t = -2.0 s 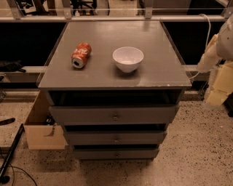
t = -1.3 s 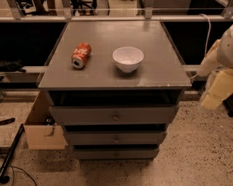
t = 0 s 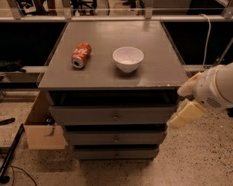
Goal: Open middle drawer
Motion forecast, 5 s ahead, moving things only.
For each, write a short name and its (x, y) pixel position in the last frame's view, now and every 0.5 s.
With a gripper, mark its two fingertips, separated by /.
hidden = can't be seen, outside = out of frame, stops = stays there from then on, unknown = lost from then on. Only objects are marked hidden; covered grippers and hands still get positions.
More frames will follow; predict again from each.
robot gripper: (179, 93)/(169, 125) (169, 107)/(156, 138) (159, 125)/(144, 154) (155, 128)/(140, 156) (148, 132)/(135, 158) (150, 131)/(138, 155) (162, 131)/(151, 153) (163, 130)/(151, 152) (165, 129)/(154, 150) (166, 127)/(155, 148) (163, 128)/(153, 149)

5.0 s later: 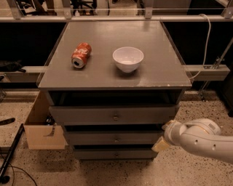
robot gripper: (163, 128)/(153, 149) (161, 126)/(153, 147) (159, 123)/(154, 146) (157, 125)/(152, 148) (151, 130)/(147, 153) (153, 128)/(148, 151) (152, 129)/(147, 153) (151, 130)/(146, 154) (149, 134)/(145, 157) (147, 137)/(143, 160) (146, 136)/(142, 159)

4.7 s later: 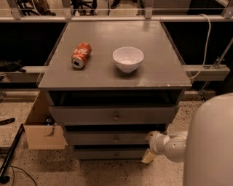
robot gripper: (146, 138)/(142, 161) (145, 135)/(142, 158) (145, 132)/(141, 154) (144, 132)/(140, 154) (143, 132)/(139, 154) (143, 132)/(138, 153) (143, 131)/(138, 152) (142, 130)/(137, 152) (142, 128)/(137, 151) (142, 127)/(137, 150) (144, 126)/(139, 148)

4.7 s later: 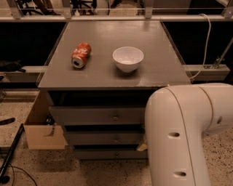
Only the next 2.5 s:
robot gripper: (142, 126)/(137, 149) (144, 126)/(140, 148) (147, 125)/(142, 146) (149, 124)/(144, 145) stops

